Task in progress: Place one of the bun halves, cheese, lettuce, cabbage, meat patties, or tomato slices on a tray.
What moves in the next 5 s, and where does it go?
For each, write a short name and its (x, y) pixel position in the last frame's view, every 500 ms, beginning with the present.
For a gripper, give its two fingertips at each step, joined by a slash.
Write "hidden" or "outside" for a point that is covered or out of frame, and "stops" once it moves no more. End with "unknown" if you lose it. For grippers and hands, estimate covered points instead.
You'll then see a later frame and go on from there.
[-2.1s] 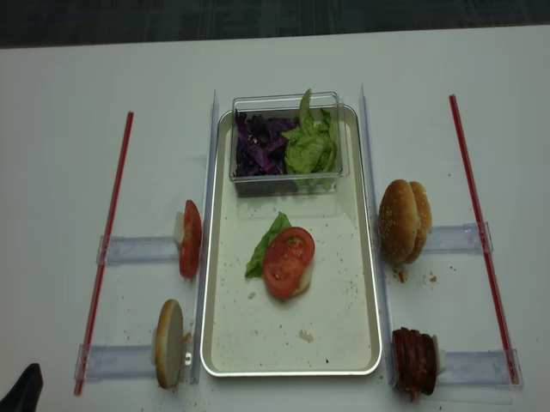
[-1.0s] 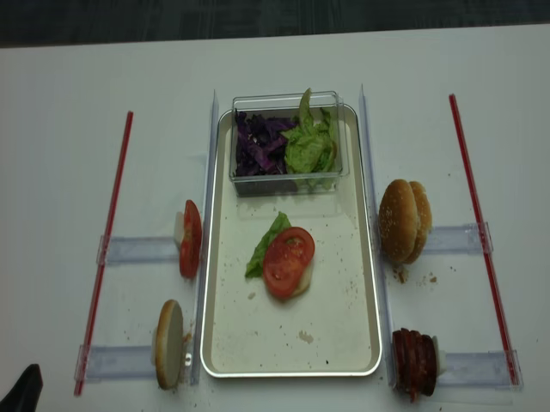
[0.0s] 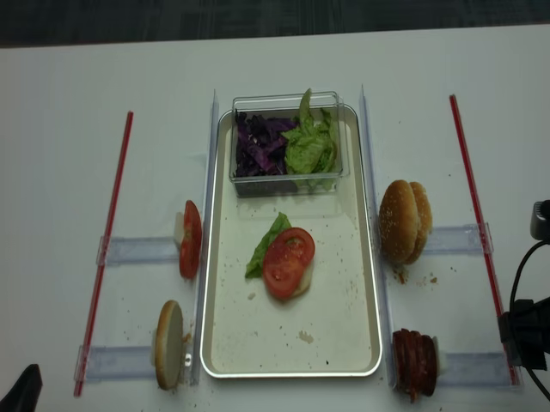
round pink meat slice: (419, 363) (419, 363) (419, 363) (419, 363) (419, 363) (419, 363) (419, 363) (419, 363) (418, 363) (418, 363) (411, 351)
robot's right gripper: outside outside (547, 339)/outside (478, 335)/(538, 336) (410, 343)/(464, 339) (365, 354)/(417, 349) (358, 345)/(407, 342) (356, 352)/(403, 348) (383, 349)/(406, 346) (394, 348)/(406, 346) (387, 326)/(399, 325)

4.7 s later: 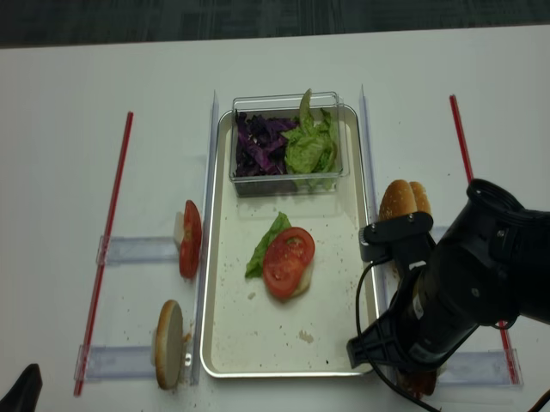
round pink meat slice: (418, 363) (408, 344) hidden hidden (361, 258) (350, 236) (349, 221) (324, 227) (288, 229) (274, 242) (279, 252)
robot's right gripper: (395, 348)/(406, 346) (388, 321)/(399, 320) (397, 315)/(408, 314) (392, 301)/(404, 300) (381, 265)/(392, 263) (355, 218)/(365, 216) (358, 208)/(367, 206) (339, 211)/(348, 210) (275, 207)/(284, 207) (264, 214)/(272, 214) (270, 237)/(278, 237)

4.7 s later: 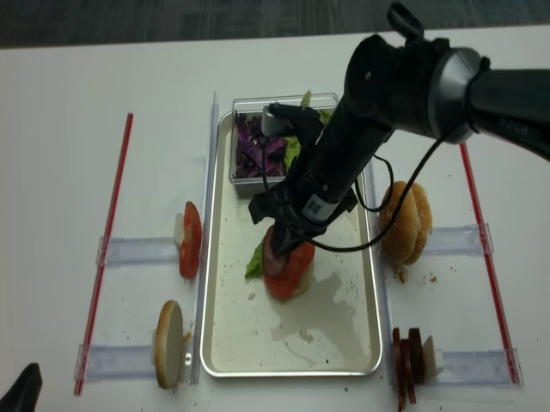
round pink meat slice: (276, 250) (280, 253) (285, 257) stops
robot's right gripper: (267, 229)/(276, 229) (271, 236)/(279, 236) (266, 242)/(315, 236) (265, 241)/(315, 234) (259, 215)/(311, 209) (252, 184)/(309, 176) (271, 177)/(330, 167) (335, 171)/(397, 152) (368, 157)/(431, 142) (524, 128)/outside (548, 133)/outside

